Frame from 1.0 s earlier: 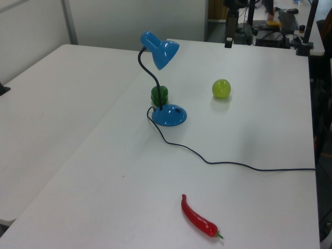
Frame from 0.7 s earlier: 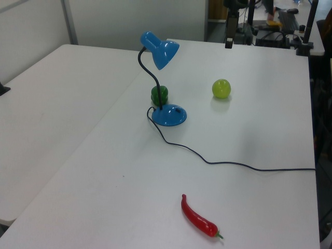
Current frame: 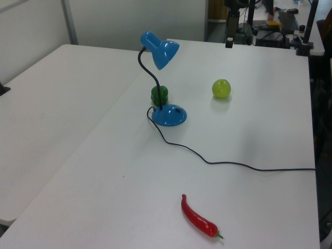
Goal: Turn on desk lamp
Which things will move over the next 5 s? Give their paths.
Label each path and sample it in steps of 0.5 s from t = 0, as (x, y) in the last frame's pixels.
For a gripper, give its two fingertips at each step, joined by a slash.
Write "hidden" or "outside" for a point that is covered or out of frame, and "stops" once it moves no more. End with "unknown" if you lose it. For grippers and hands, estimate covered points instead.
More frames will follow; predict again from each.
gripper: (231, 38)/(229, 47) (230, 39)/(227, 47) (229, 42)/(227, 48) (228, 49)/(227, 50) (225, 54)/(225, 54) (222, 66)/(222, 66) (214, 79)/(214, 79) (201, 89)/(201, 89) (189, 96)/(189, 96) (182, 100)/(182, 100) (180, 106)/(180, 106)

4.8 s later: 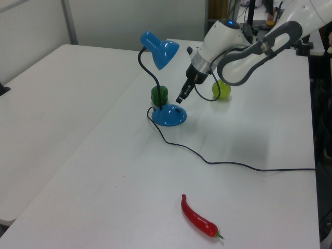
gripper: (179, 102)/(179, 103) (180, 106)/(180, 106) (179, 107)/(179, 107) (179, 110)/(179, 110) (179, 109)/(179, 109) (176, 108)/(176, 108) (176, 108)/(176, 108) (177, 105)/(177, 105) (193, 105)/(193, 105) (221, 88)/(219, 94) (237, 59)/(232, 68)

